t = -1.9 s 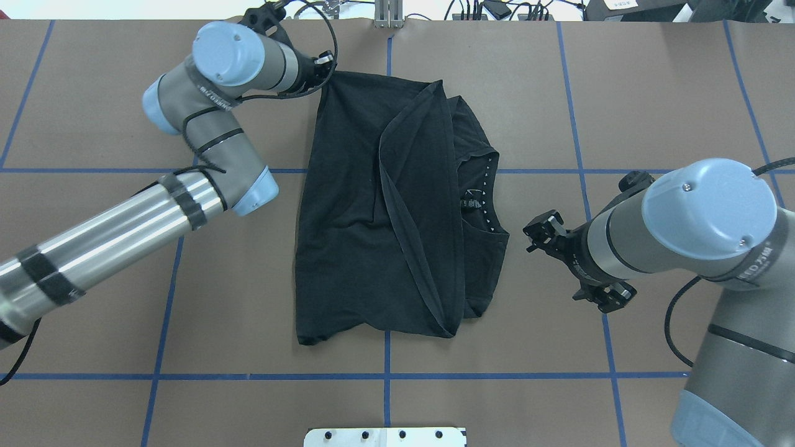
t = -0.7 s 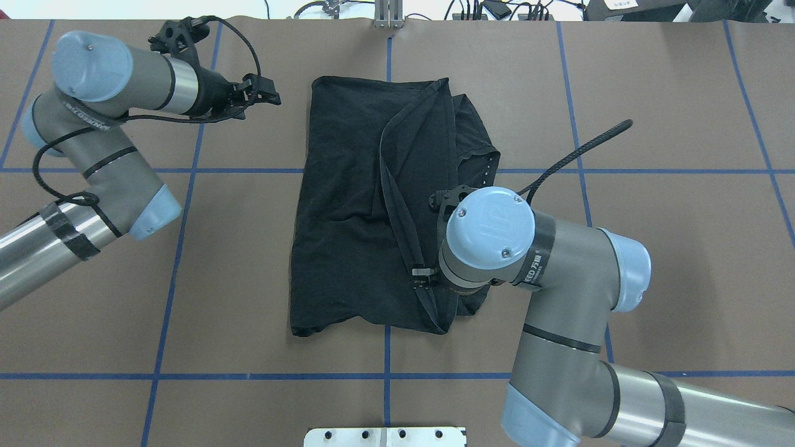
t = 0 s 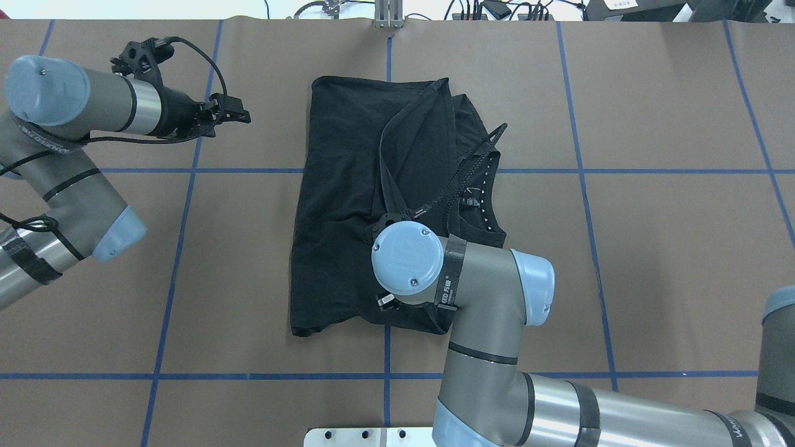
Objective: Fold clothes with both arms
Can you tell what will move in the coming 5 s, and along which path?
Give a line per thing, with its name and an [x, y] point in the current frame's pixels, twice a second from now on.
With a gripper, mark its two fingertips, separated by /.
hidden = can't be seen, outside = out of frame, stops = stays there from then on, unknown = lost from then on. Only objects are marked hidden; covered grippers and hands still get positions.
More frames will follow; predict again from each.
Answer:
black T-shirt: [389, 206] [389, 206] [390, 206] [399, 215] [404, 222] stops
robot's right gripper: [411, 299]/[431, 290] [416, 306]/[432, 297] [426, 298]/[426, 297] [473, 334]/[473, 334] [485, 334]/[487, 334] [468, 334]/[502, 329] [454, 300]/[494, 329] [466, 283]/[497, 322] [465, 288]/[496, 326] [465, 294]/[495, 330] [468, 297]/[493, 328]

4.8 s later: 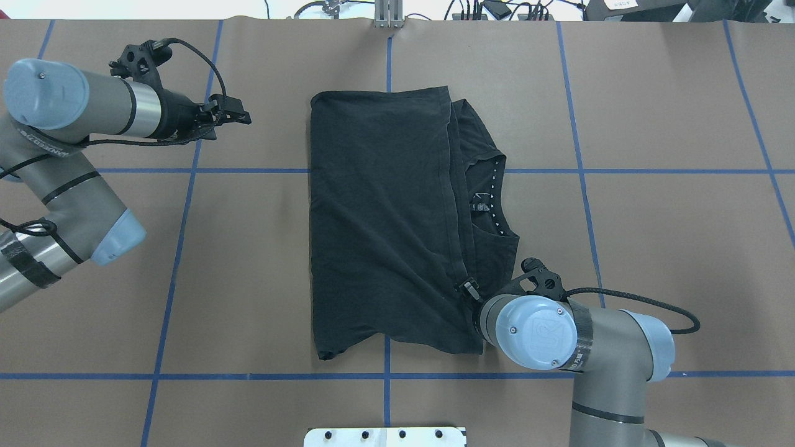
robot's left gripper: [217, 134]/[249, 120] [216, 135]/[248, 120] [216, 135]/[248, 120] [223, 141]/[252, 118] [274, 219]/[296, 187] [296, 296]/[318, 265] [308, 345]/[330, 317] [311, 351]/[331, 326] [315, 353]/[333, 331] [322, 352]/[333, 338] [335, 350]/[336, 349]
robot's right gripper: [467, 296]/[495, 330] [474, 306]/[484, 318] [477, 310]/[478, 311] [481, 312]/[482, 313] stops

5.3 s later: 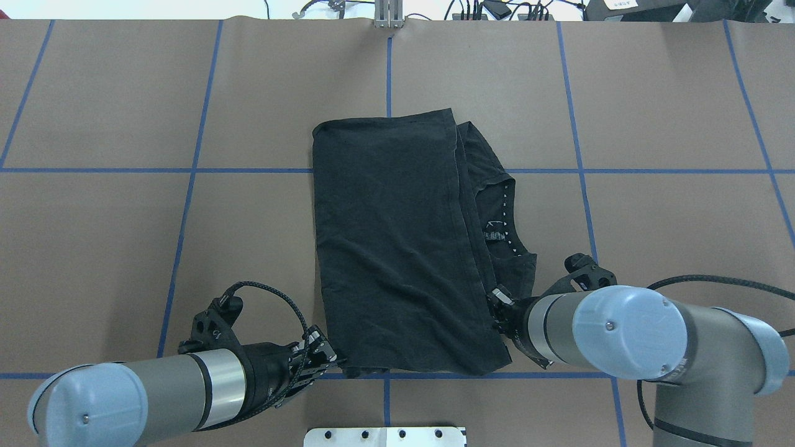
black T-shirt: [416, 247] [414, 227] [414, 204] [414, 188] stops
robot's left gripper: [342, 356]/[343, 355] [338, 287]/[339, 286] [321, 175]/[322, 174] [314, 116]/[318, 110] [287, 95]/[314, 61] [281, 95]/[312, 62] [199, 116]/[241, 104] [40, 106]/[86, 121] outside outside outside
robot's right gripper: [499, 324]/[499, 325] [500, 279]/[500, 280] [483, 193]/[484, 194] [466, 133]/[467, 134] [451, 86]/[473, 108] [462, 60]/[495, 90] [544, 79]/[587, 102] [702, 124]/[757, 134] outside outside outside

